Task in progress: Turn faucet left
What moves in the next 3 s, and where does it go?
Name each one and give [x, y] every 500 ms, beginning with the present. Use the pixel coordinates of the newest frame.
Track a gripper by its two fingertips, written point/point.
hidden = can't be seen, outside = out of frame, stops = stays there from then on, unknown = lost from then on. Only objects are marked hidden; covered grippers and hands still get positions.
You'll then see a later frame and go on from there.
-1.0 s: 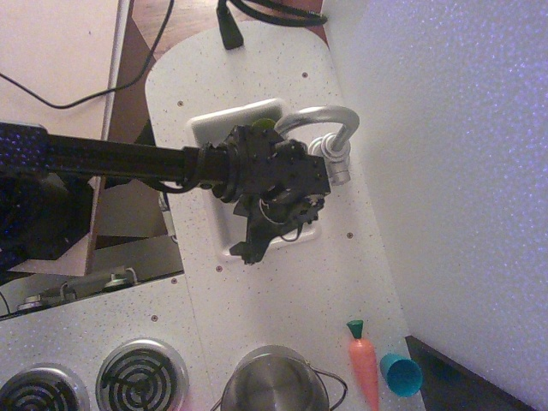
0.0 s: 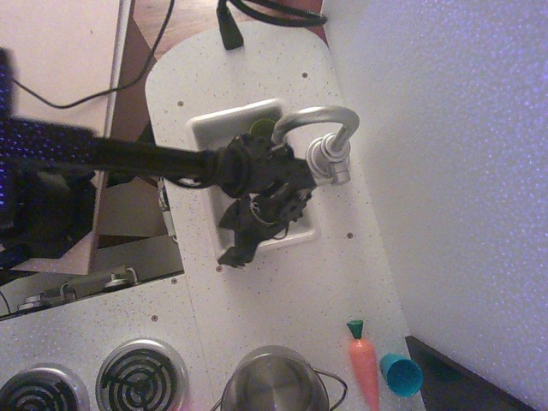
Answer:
silver faucet: [323, 140] [325, 131] [325, 131] [328, 130] stops
black robot gripper: [220, 260]/[237, 265] [216, 223]/[228, 243] [206, 211]/[220, 232] [208, 212]/[225, 233] [207, 205]/[226, 226] [260, 209]/[279, 239] [313, 214]/[331, 252]

